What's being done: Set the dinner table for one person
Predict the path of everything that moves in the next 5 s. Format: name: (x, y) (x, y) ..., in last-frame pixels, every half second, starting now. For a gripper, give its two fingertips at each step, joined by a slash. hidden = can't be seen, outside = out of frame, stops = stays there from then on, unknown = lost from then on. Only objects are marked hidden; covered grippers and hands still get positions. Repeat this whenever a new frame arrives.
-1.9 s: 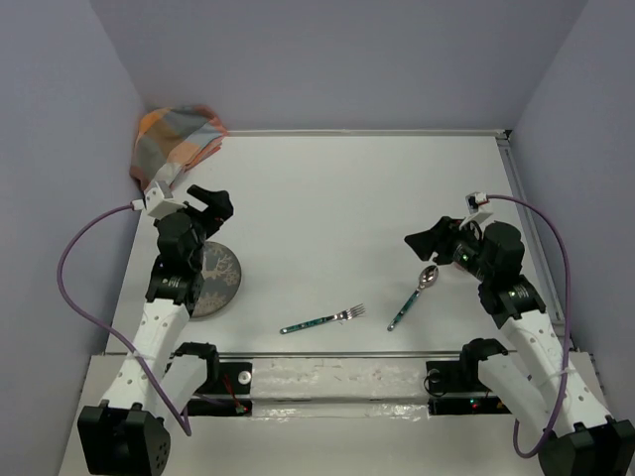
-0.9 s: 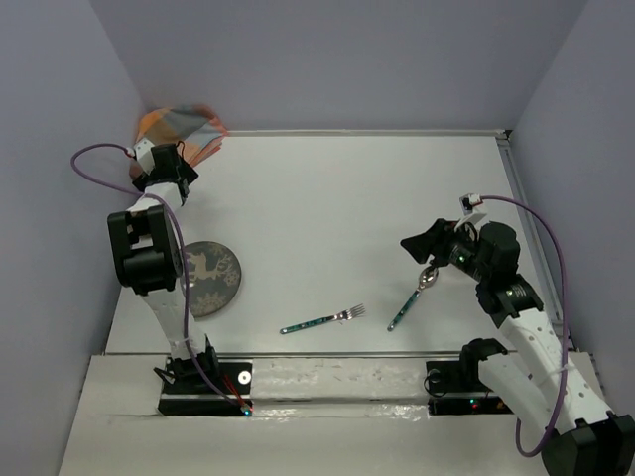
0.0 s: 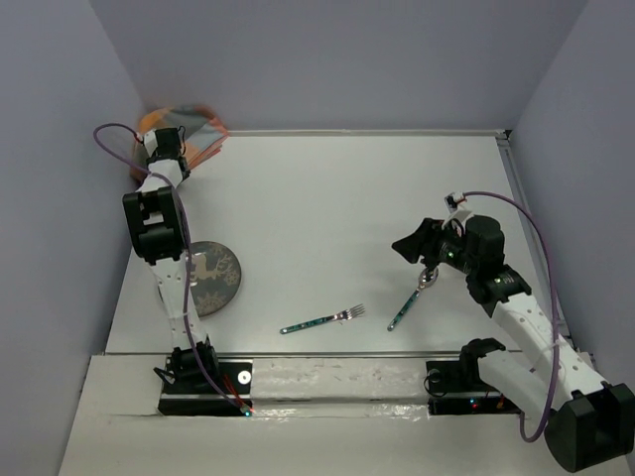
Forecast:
orange plaid cloth placemat: (176, 146) (193, 154) (307, 186) (306, 186) (306, 186) (310, 182) (343, 148) (376, 176) (385, 193) (387, 190) (392, 190)
robot's left gripper: (169, 184)/(175, 180) (240, 172)/(240, 172) (340, 190)/(362, 186) (299, 196)/(322, 190) (264, 234)/(284, 224) (264, 236)/(284, 226) (265, 235)/(284, 225) (291, 237)/(312, 231) (349, 250)/(372, 255) (392, 244)/(415, 253) (401, 244)/(420, 252)
robot's right gripper: (391, 244)/(404, 244) (388, 239)/(400, 238) (394, 227)/(410, 227) (379, 227)/(392, 229) (352, 220)/(366, 221) (344, 215)/(350, 216) (321, 105)/(321, 105) (375, 107)/(375, 107) (377, 132)/(377, 132) (404, 131)/(404, 131) (411, 134)/(411, 134)

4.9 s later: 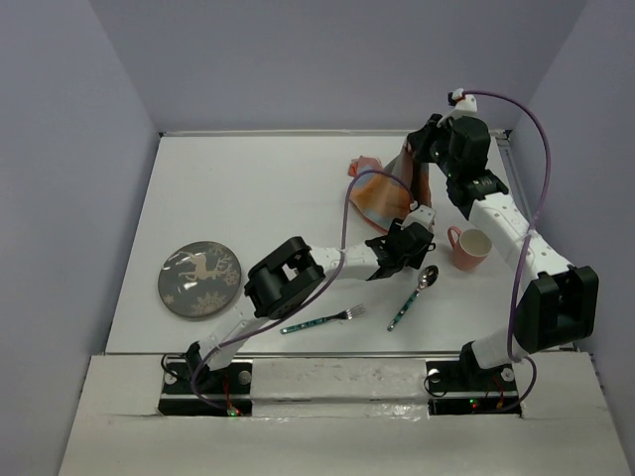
orange plaid cloth placemat: (392, 190) (393, 190) (386, 193) (357, 193) (332, 112) (323, 174) (319, 210) (319, 210) (323, 213) stops
robot's left gripper: (401, 244)/(419, 253) (407, 243)/(407, 243) (308, 199)/(308, 199) (270, 148)/(270, 148) (242, 94)/(242, 94) (235, 237)/(251, 226) (227, 225)/(247, 211) (241, 221)/(260, 209) (236, 187)/(257, 174) (244, 195)/(260, 187) (246, 186)/(260, 179)
robot's right gripper: (411, 134)/(411, 134) (412, 136)/(412, 136) (417, 138)/(417, 138) (410, 128)/(410, 128) (417, 89)/(417, 89) (395, 229)/(395, 229) (402, 232)/(415, 235) (402, 241)/(409, 243) (409, 249)/(409, 249) (402, 242)/(404, 242) (349, 252)/(349, 252)

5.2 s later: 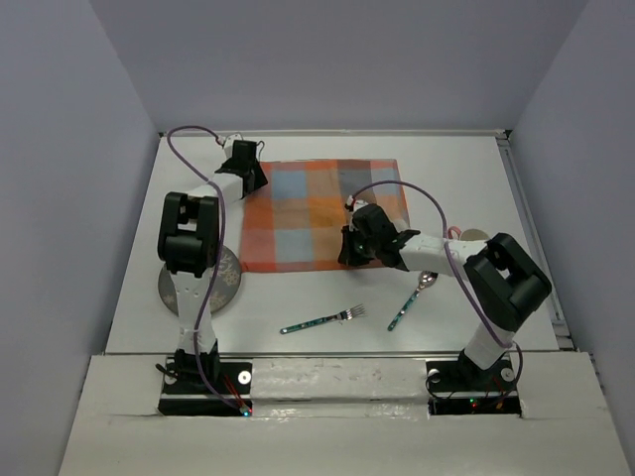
grey reindeer plate: (199, 279) (199, 279) (199, 279) (199, 279) (199, 279) (201, 279) (217, 272) (307, 196) (319, 198) (317, 209) (319, 211)
robot's left gripper: (246, 186)/(259, 180) (239, 184)/(252, 178) (235, 166)/(260, 154) (209, 161)/(239, 153) (201, 210)/(233, 209) (208, 217)/(241, 221) (179, 224)/(213, 222) (184, 223)/(217, 221) (189, 221)/(222, 220) stops
robot's right gripper: (340, 258)/(340, 258) (343, 260)/(343, 260) (338, 257)/(348, 256) (267, 273)/(281, 270) (236, 286)/(246, 287) (228, 283)/(228, 283) (242, 267)/(242, 267) (333, 202)/(333, 202) (342, 212)/(342, 212) (336, 214)/(341, 221) (350, 212)/(362, 220)

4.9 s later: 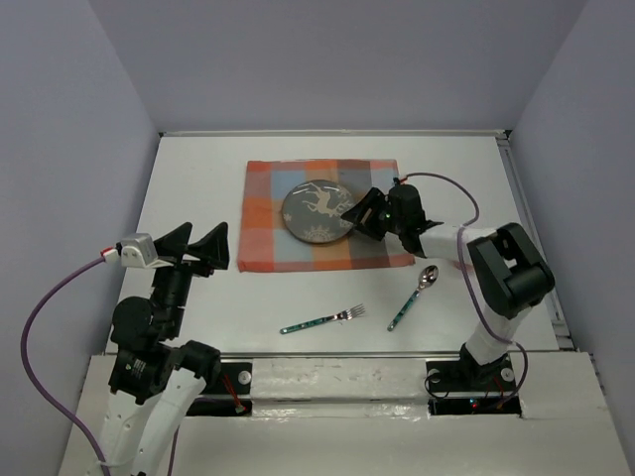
robot's left gripper: (191, 221)/(224, 221) (191, 226)/(223, 230) (194, 227)/(226, 233) (202, 224)/(235, 228) (208, 223)/(241, 225) stops
robot's right gripper: (342, 216)/(354, 226) (446, 190)/(460, 197) (445, 197)/(446, 197) (399, 166)/(400, 166) (393, 165)/(396, 166) (394, 167)/(397, 168) (393, 165)/(401, 166) (395, 165)/(396, 165) (398, 159)/(398, 159) (393, 157)/(406, 158) (439, 171)/(452, 176)

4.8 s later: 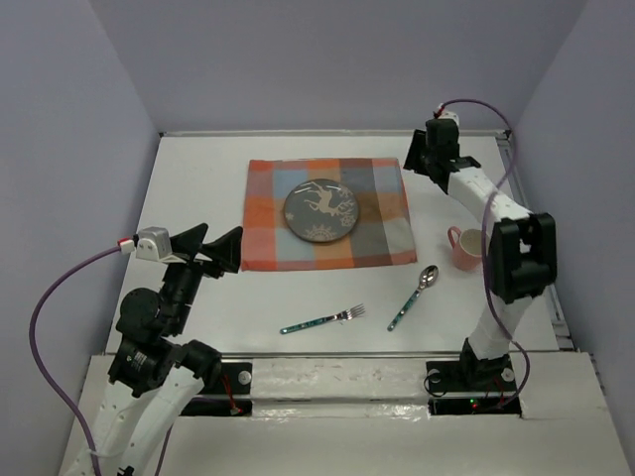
pink mug: (470, 248) (470, 248) (470, 248) (470, 249) (471, 250) (469, 244) (439, 203) (392, 156) (385, 159) stops
robot's right gripper: (411, 161)/(426, 165) (467, 204)/(481, 212) (465, 217)/(476, 224) (473, 221)/(483, 227) (465, 233)/(475, 239) (472, 233)/(472, 233) (440, 174)/(440, 174) (384, 147)/(384, 147) (379, 151)/(379, 151) (371, 152)/(378, 151) (383, 161)/(404, 162)

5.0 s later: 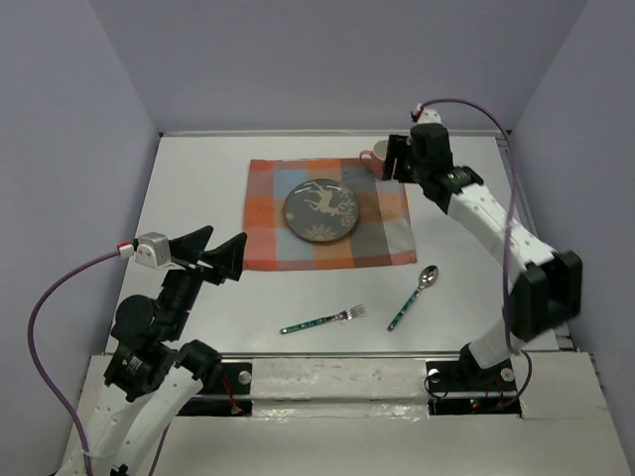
green-handled spoon: (414, 297) (414, 297) (414, 297) (407, 295) (408, 291) (407, 270) (391, 237) (384, 217) (376, 206) stops
robot's left gripper: (212, 225)/(244, 231) (208, 230)/(239, 239) (208, 230)/(239, 239) (208, 230)/(239, 239) (209, 229)/(240, 239) (212, 228)/(243, 237) (215, 226)/(246, 233) (215, 225)/(247, 231) (214, 225)/(247, 231) (221, 224)/(253, 230) (266, 248)/(294, 256)
robot's right gripper: (385, 166)/(407, 167) (413, 269)/(433, 277) (407, 298)/(423, 304) (396, 303)/(409, 307) (406, 301)/(406, 301) (407, 279)/(407, 279) (392, 245)/(392, 245) (392, 223)/(392, 223) (375, 210)/(375, 210) (373, 214)/(374, 214) (368, 214)/(380, 214)

